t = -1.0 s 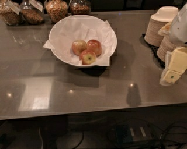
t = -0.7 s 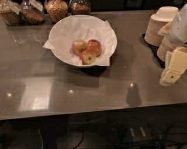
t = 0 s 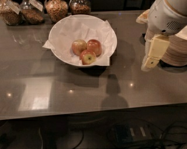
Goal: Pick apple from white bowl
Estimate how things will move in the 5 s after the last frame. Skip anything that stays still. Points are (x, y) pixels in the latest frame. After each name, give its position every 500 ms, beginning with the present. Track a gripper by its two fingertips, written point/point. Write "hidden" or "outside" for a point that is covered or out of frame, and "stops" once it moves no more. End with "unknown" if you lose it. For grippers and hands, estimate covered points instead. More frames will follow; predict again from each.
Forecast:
robot gripper: (137, 21)/(145, 70) (123, 17)/(135, 62) (110, 12)/(125, 55) (100, 10)/(118, 50) (98, 10)/(116, 48) (93, 9)/(112, 45) (92, 17)/(106, 43) (92, 26)/(100, 41) (93, 33)/(97, 40) (90, 32)/(98, 46) (89, 31)/(99, 48)

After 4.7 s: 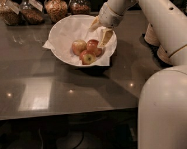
robot gripper: (90, 31)/(99, 47) (89, 32)/(99, 48) (89, 33)/(99, 49) (88, 34)/(99, 50) (87, 36)/(98, 52) (87, 38)/(98, 54) (86, 39)/(97, 55) (87, 41)/(98, 56) (87, 42)/(97, 56) (87, 42)/(97, 56) (87, 40)/(97, 54)

